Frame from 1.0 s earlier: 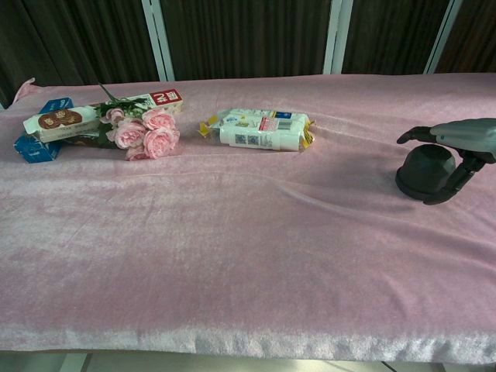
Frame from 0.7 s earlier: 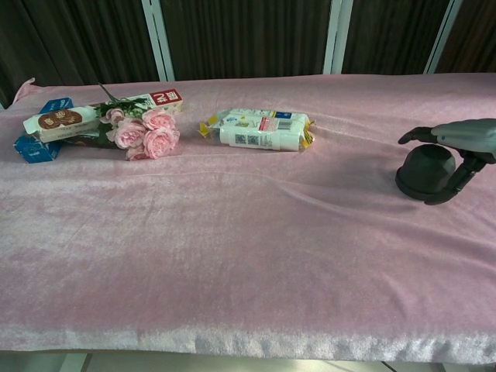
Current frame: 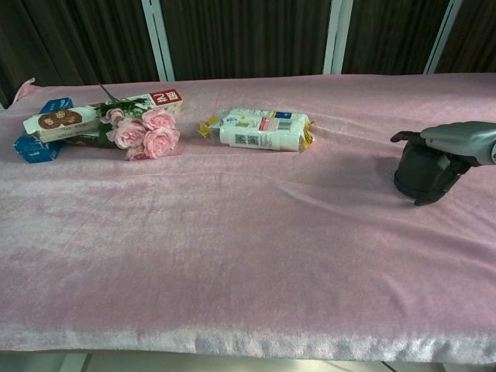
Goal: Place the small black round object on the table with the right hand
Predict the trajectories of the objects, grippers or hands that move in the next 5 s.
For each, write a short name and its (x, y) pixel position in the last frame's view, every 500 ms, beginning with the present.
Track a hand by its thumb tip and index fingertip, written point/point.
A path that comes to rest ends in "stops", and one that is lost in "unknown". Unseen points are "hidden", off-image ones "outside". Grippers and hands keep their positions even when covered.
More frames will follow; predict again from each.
black dice cup: (424, 170) (425, 170) (422, 143) (414, 80) (430, 88) (440, 99) (422, 56) (419, 115) (420, 152) (421, 172) (422, 175)
black round tray: (420, 182) (421, 182) (417, 156) (399, 94) (418, 101) (434, 111) (402, 69) (409, 129) (414, 166) (417, 184) (417, 187)
right robot hand: (416, 204)/(391, 140) (413, 202)/(403, 160) (406, 176)/(399, 136) (388, 113)/(388, 62) (407, 126)/(402, 75) (425, 137)/(414, 86) (399, 80)/(389, 38) (402, 153)/(389, 109) (410, 187)/(395, 144) (413, 206)/(397, 163) (415, 209)/(387, 151)

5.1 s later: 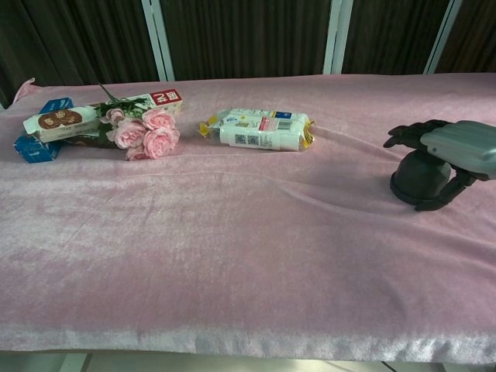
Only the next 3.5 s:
black dice cup: (422, 175) (422, 175) (422, 175) (421, 172) (448, 152) (477, 157) (493, 182) (494, 188)
right robot hand: (416, 208)/(384, 146) (426, 198)/(384, 131) (432, 189)/(399, 150) (436, 179)/(408, 150) (469, 157)/(438, 127) (493, 159)/(466, 120) (494, 181)/(480, 128) outside

